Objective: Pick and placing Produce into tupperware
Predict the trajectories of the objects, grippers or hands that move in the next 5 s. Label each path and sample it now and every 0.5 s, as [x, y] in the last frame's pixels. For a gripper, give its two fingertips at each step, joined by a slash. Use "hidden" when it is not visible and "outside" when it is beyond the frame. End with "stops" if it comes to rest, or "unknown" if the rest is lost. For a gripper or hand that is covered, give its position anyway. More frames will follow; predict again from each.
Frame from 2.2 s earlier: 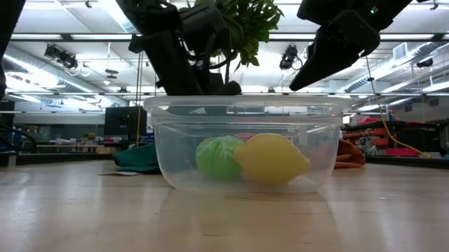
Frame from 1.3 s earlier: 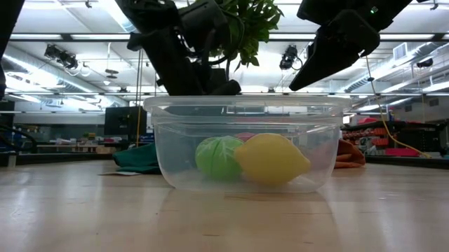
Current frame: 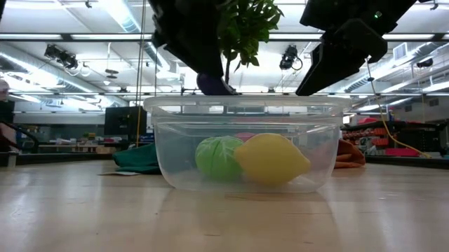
purple toy eggplant: [218, 90] [216, 91] [214, 93] [213, 95] [203, 95] [206, 101] [199, 104] [192, 130] [192, 151] [196, 159] [194, 162]
clear plastic container: [246, 143] [246, 143] [246, 143] [246, 143] [246, 143] [246, 143] [246, 143] [242, 143] [238, 143] stops
robot's left gripper: [212, 79]/[221, 78] [197, 64]/[206, 57] [203, 89]/[212, 83] [208, 84]/[213, 77] [203, 84]/[207, 77] [202, 90]/[205, 81] [197, 92]/[198, 81] [198, 99]/[198, 88] [192, 140]/[192, 133] [208, 136]/[209, 128] [204, 117]/[203, 113]
robot's right gripper: [301, 95]/[298, 94] [300, 95]/[298, 94] [305, 69]/[294, 79] [312, 54]/[298, 70] [314, 41]/[298, 60] [314, 41]/[297, 60] [314, 41]/[297, 59] [315, 41]/[298, 59] [316, 40]/[299, 59] [319, 39]/[300, 59] [320, 41]/[301, 59]

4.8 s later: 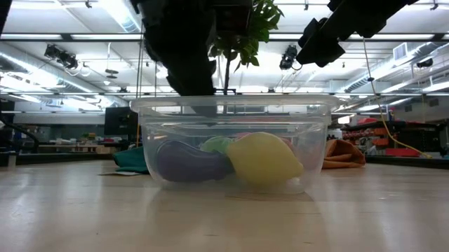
robot's left gripper: [216, 123]/[216, 114] [203, 59]/[205, 53] [201, 62]/[206, 61] [193, 95]/[199, 96] [166, 100]/[169, 102] [138, 79]/[140, 80] [162, 74]/[164, 73] [164, 79]/[167, 77] [168, 77]/[170, 75] stops
robot's right gripper: [319, 39]/[300, 59] [323, 45]/[304, 63] [323, 60]/[306, 74] [317, 69]/[303, 79] [289, 78]/[284, 85] [262, 94]/[264, 101] [252, 94]/[259, 101] [245, 116]/[256, 119] [242, 116]/[255, 122] [242, 119]/[262, 128] [237, 132]/[259, 142]

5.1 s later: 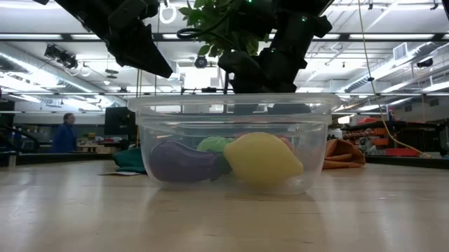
purple toy eggplant: [189, 162] [188, 162] [177, 163] stops
red toy strawberry: [247, 152] [247, 152] hidden hidden [236, 93] [240, 86] [247, 75] [257, 63] [255, 75] [255, 99] [255, 99]
robot's left gripper: [169, 75]/[171, 73] [170, 75]/[171, 73] [169, 75]/[171, 73] [169, 76]/[170, 74] [168, 77]/[169, 75] [167, 78]/[168, 76] [164, 57]/[161, 53] [160, 19]/[157, 15] stops
robot's right gripper: [237, 132]/[259, 142] [236, 139]/[258, 149] [227, 148]/[246, 156] [225, 129]/[241, 138] [228, 98]/[243, 110] [231, 77]/[247, 94] [237, 69]/[252, 88] [251, 53]/[264, 79] [247, 65]/[259, 91] [248, 90]/[261, 113] [248, 89]/[261, 112]

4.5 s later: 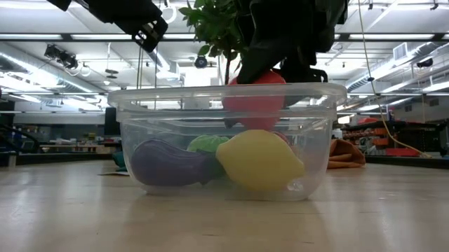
red toy strawberry: [255, 99] [255, 99] [255, 99] [252, 117] [244, 141] [240, 148] stops
green toy cabbage: [210, 157] [210, 157] [210, 157] [202, 157] [191, 158] [187, 158] stops
round red toy fruit: [269, 154] [269, 154] [269, 154] [269, 154] [276, 154] [281, 154] stops
robot's left gripper: [161, 17]/[159, 15] [160, 19]/[158, 16] [159, 21]/[157, 18] [158, 20]/[157, 19] [159, 21]/[157, 19] [178, 25]/[177, 25] [165, 24]/[165, 24] outside [151, 4]/[151, 4] [148, 10]/[148, 10] [148, 8]/[148, 7]
robot's right gripper: [248, 90]/[261, 113] [248, 89]/[261, 112] [247, 87]/[262, 114] [248, 85]/[261, 114] [249, 83]/[260, 113] [268, 67]/[268, 76] [309, 8]/[309, 8] outside [320, 3]/[320, 3] [346, 1]/[346, 1] [355, 15]/[355, 15]

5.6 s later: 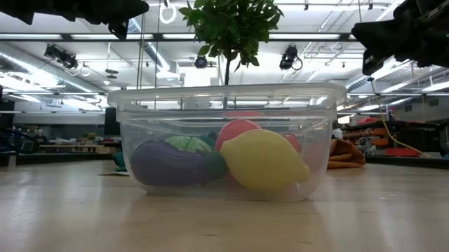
robot's left gripper: [148, 8]/[148, 7] [149, 13]/[149, 13] [133, 14]/[133, 14] [116, 25]/[116, 25] [114, 37]/[114, 37] [113, 45]/[113, 45] [111, 46]/[111, 46] [111, 59]/[111, 59] [111, 59]/[110, 58] [111, 63]/[109, 62] [112, 65]/[108, 62]
robot's right gripper: [352, 30]/[352, 30] [359, 28]/[359, 28] [357, 35]/[357, 35] [355, 36]/[355, 36] [353, 42]/[353, 42] [353, 44]/[353, 44] [353, 47]/[353, 47] [353, 62]/[353, 62] [351, 78]/[351, 78] [351, 77]/[351, 77] [350, 69]/[350, 69]

